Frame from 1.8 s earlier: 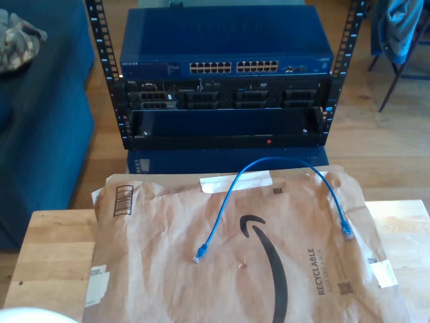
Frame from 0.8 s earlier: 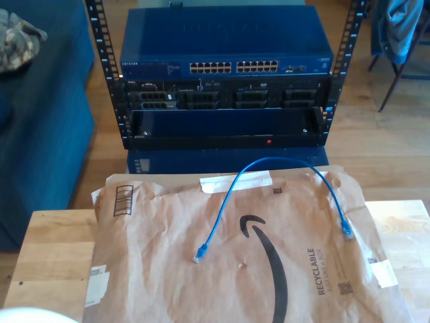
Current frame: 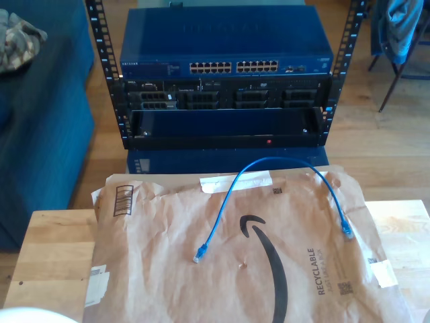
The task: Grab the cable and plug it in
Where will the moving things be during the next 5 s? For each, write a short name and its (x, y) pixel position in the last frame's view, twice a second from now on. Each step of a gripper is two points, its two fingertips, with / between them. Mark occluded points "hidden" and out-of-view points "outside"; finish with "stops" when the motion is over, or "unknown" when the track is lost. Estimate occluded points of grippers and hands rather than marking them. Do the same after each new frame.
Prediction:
robot's left gripper: outside outside outside outside outside outside/(26, 308) (65, 307)/(87, 272) (66, 299)/(88, 264) (66, 298)/(88, 263) (65, 294)/(87, 259) (64, 285)/(86, 250)
robot's right gripper: outside outside outside outside (340, 233)/(383, 273) (245, 184)/(267, 227) (235, 182)/(247, 223) (210, 186)/(235, 221) (196, 212)/(232, 234) (195, 228)/(229, 248) (204, 228)/(235, 250)

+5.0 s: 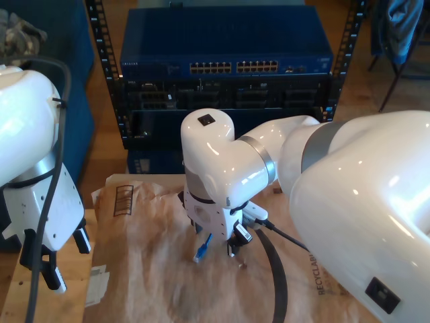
blue ethernet cable: (270, 198) (270, 198) (271, 198) (274, 199) (282, 197) (320, 200) (357, 209) (388, 215) (400, 206) (404, 202) (393, 190)
robot's left gripper: (64, 285)/(86, 250) (64, 282)/(86, 246) (64, 281)/(86, 245) (64, 280)/(86, 245) (65, 274)/(87, 238) (112, 221)/(133, 186) (167, 157)/(184, 120) (224, 110)/(238, 69) (202, 93)/(209, 54) (196, 80)/(203, 41) (202, 75)/(212, 36)
robot's right gripper: (204, 228)/(235, 250) (208, 233)/(232, 250) (211, 236)/(226, 247) (215, 240)/(222, 245) (216, 236)/(218, 238) (252, 204)/(254, 207) (309, 193)/(311, 196) (330, 185)/(332, 188) (352, 163)/(352, 166) (360, 162)/(360, 165) (348, 132)/(348, 135)

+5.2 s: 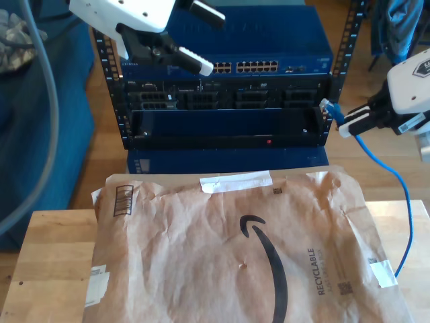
blue ethernet cable: (386, 183) (366, 173) (347, 162) (336, 155) (334, 155) stops
robot's left gripper: (206, 65)/(216, 24) (227, 71)/(238, 31) (231, 76)/(241, 37) (231, 76)/(241, 40) (232, 75)/(240, 42) (235, 72)/(240, 48) (236, 71)/(241, 51) (240, 62)/(244, 43) (240, 63)/(243, 46) (240, 60)/(242, 48) (239, 59)/(239, 55)
robot's right gripper: (347, 126)/(347, 129) (319, 107)/(319, 111) (276, 95)/(277, 98) (267, 79)/(267, 82) (261, 69)/(261, 72) stops

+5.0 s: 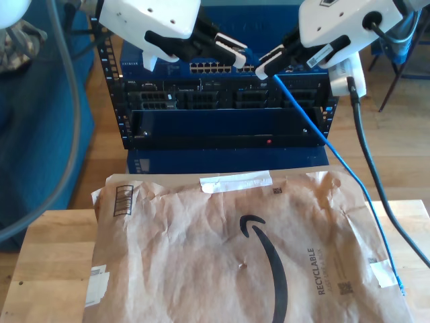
blue ethernet cable: (332, 155) (316, 157) (297, 164) (272, 174) (281, 161) (283, 156) (285, 150) (285, 149) (285, 149) (285, 149) (293, 146)
robot's left gripper: (239, 59)/(239, 55) (222, 53)/(223, 49) (201, 50)/(202, 48) (193, 39)/(195, 39) (181, 21)/(185, 22) (175, 17)/(179, 20) (165, 3)/(171, 6) (166, 4)/(171, 6) (165, 4)/(171, 7) (165, 3)/(171, 6) outside/(179, 12)
robot's right gripper: (263, 68)/(263, 70) (273, 36)/(273, 75) outside/(301, 35) outside/(257, 51) outside/(244, 49) outside/(208, 54) outside/(203, 30) outside/(193, 19) outside/(188, 17) outside/(185, 16) outside/(183, 10)

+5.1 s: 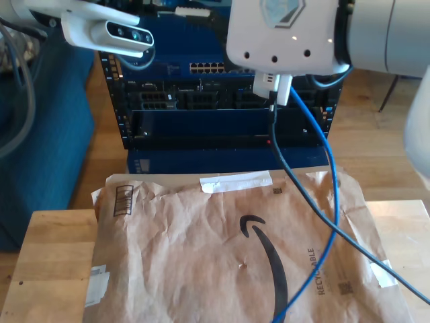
blue ethernet cable: (294, 145) (335, 145) (366, 181) (374, 195) (376, 200) (379, 208) (381, 209) (384, 209) (385, 213) (380, 223) (376, 232)
robot's left gripper: outside/(181, 11) (141, 63)/(144, 73) (41, 188)/(36, 172) outside outside outside outside outside outside stops
robot's right gripper: (184, 1)/(183, 10) (262, 6)/(260, 14) (308, 58)/(306, 64) (306, 73)/(304, 79) (306, 87)/(305, 93) (307, 107)/(306, 113) (308, 108)/(306, 113) (317, 102)/(315, 108) (316, 109)/(315, 115) (313, 126)/(312, 131) (307, 138)/(306, 144)

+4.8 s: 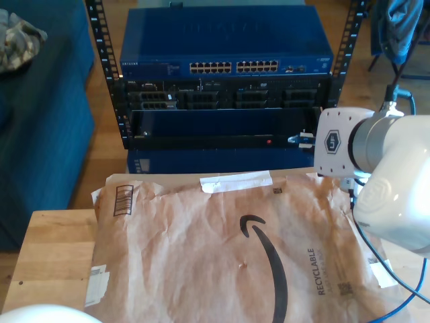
blue ethernet cable: (379, 231) (373, 234) (372, 234) (367, 224) (354, 217) (343, 197) (337, 193) (339, 187) (334, 178) (330, 170) (325, 163)
robot's right gripper: (309, 140)/(308, 145) (292, 143)/(292, 149) (300, 139)/(300, 144) (299, 135)/(299, 141) (281, 112)/(282, 117) (276, 86)/(276, 91) (271, 89)/(271, 93) (271, 92)/(271, 96) (285, 85)/(284, 89) (290, 81)/(289, 84) (283, 78)/(283, 81)

